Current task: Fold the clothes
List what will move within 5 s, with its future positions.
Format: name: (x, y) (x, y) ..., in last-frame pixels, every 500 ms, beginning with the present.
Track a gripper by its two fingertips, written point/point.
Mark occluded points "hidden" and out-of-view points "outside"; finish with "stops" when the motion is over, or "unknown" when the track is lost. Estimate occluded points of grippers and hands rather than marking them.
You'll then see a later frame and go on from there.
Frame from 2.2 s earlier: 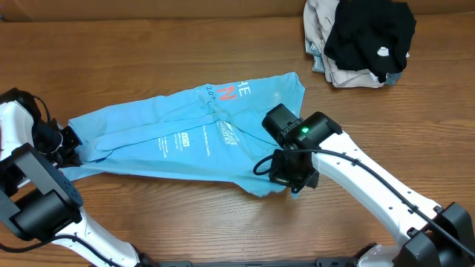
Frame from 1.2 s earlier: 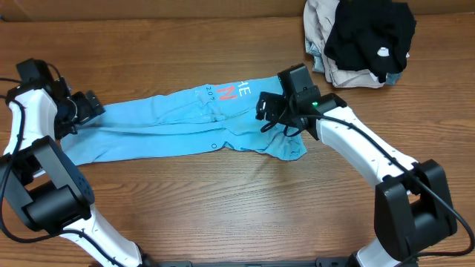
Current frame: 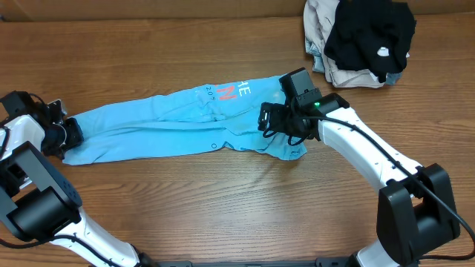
light blue T-shirt: (195, 125) (187, 124) (193, 122) (208, 121) (209, 121) (209, 122) (215, 122) (242, 122) (225, 123) stops
robot's left gripper: (79, 141)/(80, 140) (43, 117)/(44, 117) (104, 91)/(105, 91) (178, 91)/(178, 91) (164, 98)/(198, 104) (148, 60)/(187, 68) (133, 61)/(174, 67) (111, 67)/(152, 70) (100, 68)/(142, 69) (95, 66)/(137, 66) (95, 66)/(137, 65)
robot's right gripper: (260, 121)/(292, 127) (261, 129)/(294, 135) (263, 128)/(296, 135) (278, 119)/(310, 129) (271, 111)/(301, 120) (256, 125)/(277, 133) (269, 127)/(273, 129) (303, 116)/(306, 117) (177, 138)/(186, 134) (208, 126)/(230, 122) (250, 111)/(276, 109)

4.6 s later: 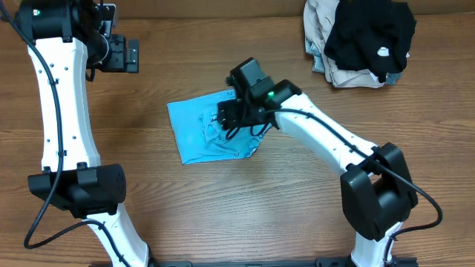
light blue T-shirt: (223, 124) (223, 124) (223, 124) (220, 125) (217, 126) (215, 127) (212, 127) (206, 127) (197, 128) stops
robot's left gripper: (95, 66)/(137, 65) (95, 66)/(137, 65) (95, 65)/(137, 65) (94, 59)/(136, 58) (89, 51)/(131, 50) (85, 52)/(128, 50) (85, 52)/(128, 50) (85, 52)/(128, 50) (85, 52)/(127, 49) (85, 52)/(127, 50) (97, 71)/(137, 68)
robot's right gripper: (220, 119)/(243, 116) (255, 108)/(282, 108) (261, 110)/(266, 109) (229, 89)/(229, 89) (170, 123)/(185, 116) (206, 125)/(240, 120) (220, 140)/(241, 138) (227, 131)/(227, 131) (163, 166)/(183, 157) (202, 125)/(229, 121) (227, 140)/(253, 137)

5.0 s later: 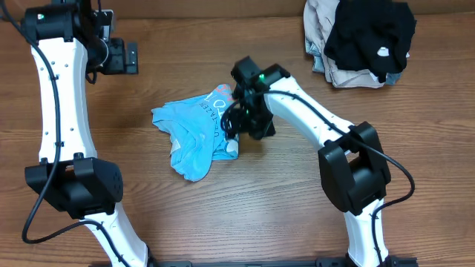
light blue T-shirt: (199, 130) (211, 134) (234, 136) (243, 136) (247, 135) (256, 133) (289, 125) (289, 125) (286, 125) (287, 123) (300, 111)
robot's right gripper: (227, 140)/(253, 137) (235, 148)/(235, 148) (289, 120)/(312, 125) (253, 119)/(273, 124) (238, 160)/(259, 164) (266, 139)/(291, 147) (300, 105)/(328, 124) (293, 132)/(316, 153) (270, 144)/(292, 160) (282, 144)/(286, 146) (303, 123)/(306, 125)

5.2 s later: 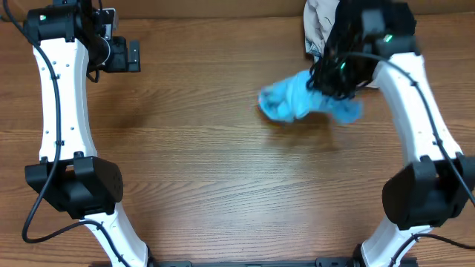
light blue T-shirt: (310, 98) hidden hidden (364, 21) (368, 23) (371, 24) stops
robot's right gripper: (308, 85)/(311, 87) outside outside (362, 39)/(391, 55) (377, 30)/(412, 48) (356, 51)/(390, 68) (346, 31)/(389, 36) (331, 93)/(374, 85) (329, 144)/(367, 138) (328, 154)/(363, 149) (329, 154)/(364, 149)

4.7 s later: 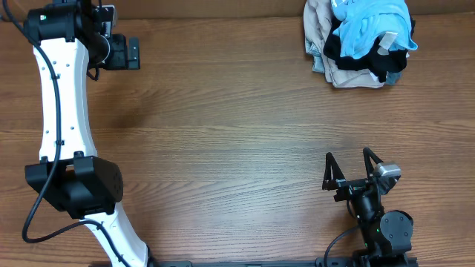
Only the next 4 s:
robot's left gripper: (100, 64)/(139, 61) (100, 64)/(139, 61) (50, 56)/(108, 54) (84, 107)/(136, 109) (124, 151)/(166, 156) (124, 155)/(164, 158) stops

